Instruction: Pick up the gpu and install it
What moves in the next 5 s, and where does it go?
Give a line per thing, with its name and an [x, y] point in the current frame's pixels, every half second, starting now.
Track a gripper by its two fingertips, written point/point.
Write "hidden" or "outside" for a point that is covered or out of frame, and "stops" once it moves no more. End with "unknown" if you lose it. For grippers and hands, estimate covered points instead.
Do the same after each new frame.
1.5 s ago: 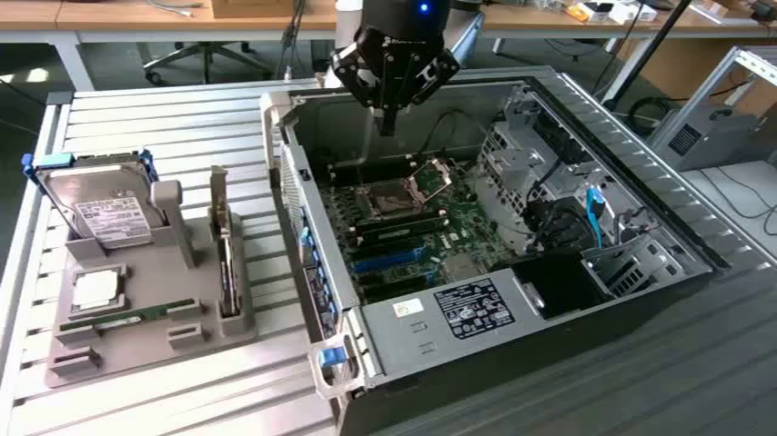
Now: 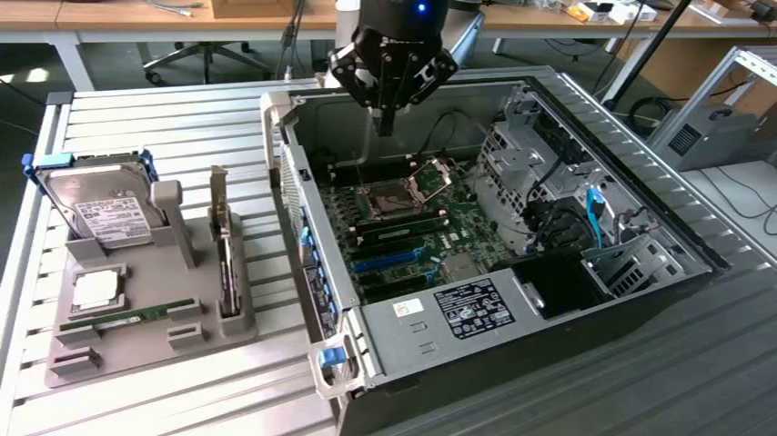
gripper: [383, 125]/[382, 125] [367, 127]/[367, 127] [355, 128]/[354, 128] [342, 130]/[342, 130] [329, 132]/[328, 132] [314, 134]/[314, 134] [288, 138]/[287, 138] [262, 141]/[262, 141] [234, 144]/[234, 145] [214, 147]/[213, 147] [200, 149]/[199, 149]

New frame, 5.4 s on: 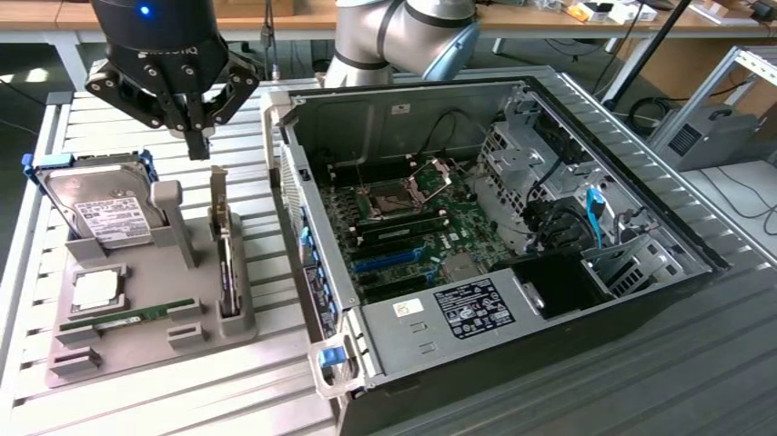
gripper: [199, 149]/[199, 149] [200, 152]/[199, 152] [201, 161]/[200, 161] [199, 166]/[199, 166] [194, 169]/[193, 169] [186, 172]/[186, 172] [186, 173]/[185, 173] [186, 173]/[185, 173] [186, 173]/[185, 173] [194, 172]/[177, 174] [205, 171]/[166, 174]

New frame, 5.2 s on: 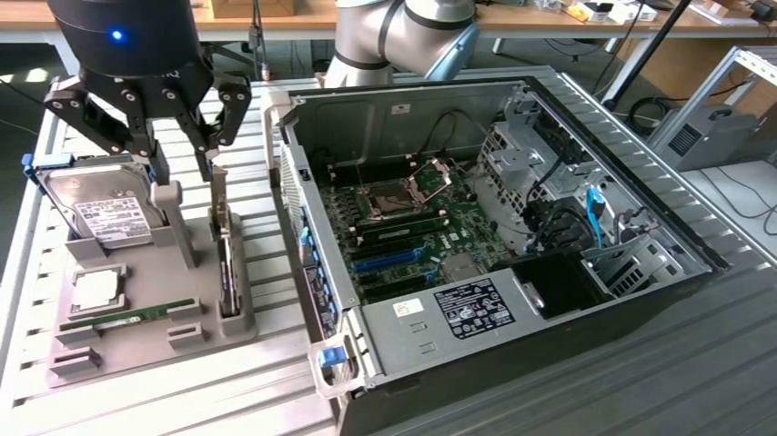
gripper: [205, 171]/[166, 175] [207, 177]/[169, 181] [209, 186]/[172, 190] [211, 193]/[174, 197] [213, 199]/[177, 203] [215, 207]/[180, 212] [216, 213]/[182, 217] [217, 213]/[182, 217] [227, 211]/[185, 216] [234, 210]/[193, 215] [235, 212]/[194, 217]

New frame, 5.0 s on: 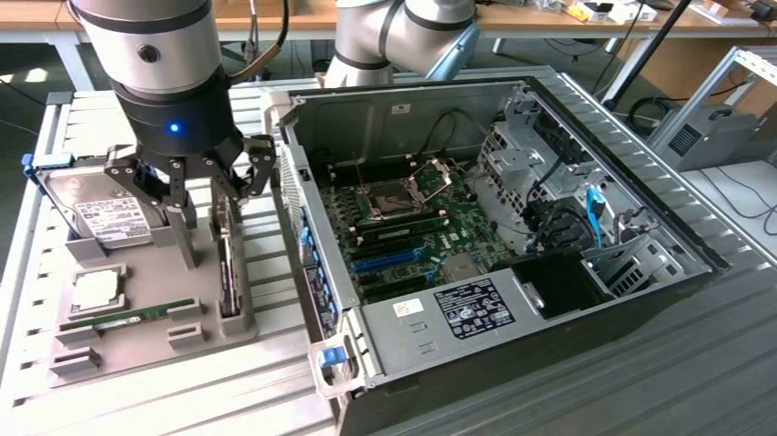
gripper: [235, 212]/[194, 217] [237, 219]/[197, 224] [238, 225]/[198, 230] [239, 230]/[200, 235] [240, 236]/[202, 241] [241, 241]/[204, 246] [242, 247]/[206, 252] [243, 253]/[208, 258] stops

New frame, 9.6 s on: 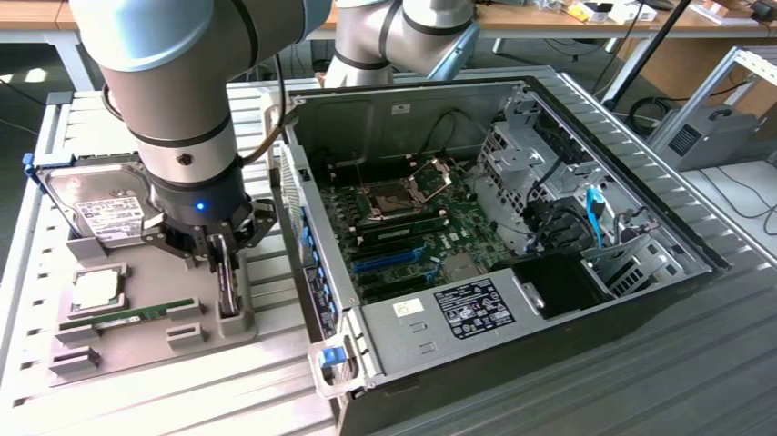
graphics card: [225, 257] [225, 257] [224, 255] [223, 252] [222, 245] [219, 235] [215, 223] [210, 202] [204, 182] [199, 164] [195, 146]
gripper: [234, 259]/[219, 262] [234, 259]/[219, 262] [234, 259]/[219, 262] [234, 256]/[218, 259] [232, 250]/[216, 252] [229, 240]/[213, 243] [225, 224]/[208, 227] [221, 209]/[203, 212] [216, 187]/[197, 190] [210, 166]/[190, 168] [205, 145]/[184, 147]

